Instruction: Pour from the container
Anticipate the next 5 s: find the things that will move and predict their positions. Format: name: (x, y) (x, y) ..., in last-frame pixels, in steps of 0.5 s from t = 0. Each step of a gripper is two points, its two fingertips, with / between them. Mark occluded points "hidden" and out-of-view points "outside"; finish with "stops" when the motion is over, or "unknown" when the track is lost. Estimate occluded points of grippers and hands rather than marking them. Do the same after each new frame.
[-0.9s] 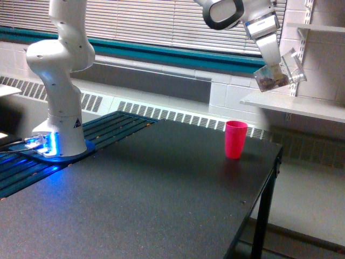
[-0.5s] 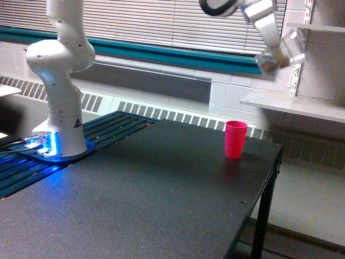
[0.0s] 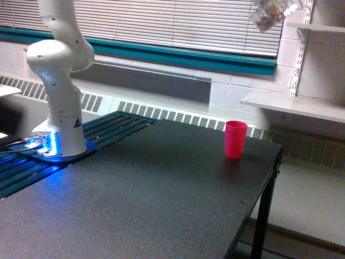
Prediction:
clear plastic cup: (275, 9) (262, 23) (251, 48) (242, 66) (234, 83) (231, 91) (227, 100) (224, 107) (220, 111) (217, 115) (222, 113)
small colorful pieces: (268, 18) (256, 30) (245, 56) (236, 73) (228, 89) (224, 97) (221, 105) (217, 112) (213, 116) (210, 120) (215, 119)
gripper: (278, 14)/(278, 14) (263, 24)/(263, 25) (251, 51)/(250, 51) (238, 70)/(237, 70) (233, 86)/(232, 85) (229, 98)/(228, 98) (225, 106)/(224, 106) (222, 109)/(221, 109) (217, 114)/(216, 114) (215, 118)/(214, 118) (220, 117)/(219, 116)

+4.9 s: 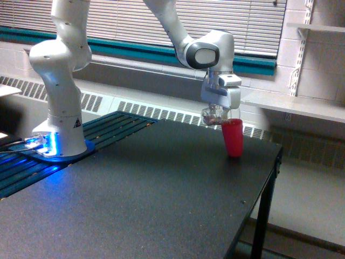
clear plastic cup: (221, 114) (224, 112) (225, 112) (228, 110) (228, 110) (227, 110) (227, 109) stops
small colorful pieces: (214, 119) (218, 118) (219, 118) (222, 116) (221, 115) (221, 115) (222, 115) (223, 114) (228, 115) (232, 117) hidden
gripper: (219, 117)/(217, 117) (223, 115)/(221, 115) (223, 116)/(222, 116) (226, 114)/(225, 113) (227, 113)/(225, 113) (226, 113)/(224, 113) (225, 112)/(224, 112) stops

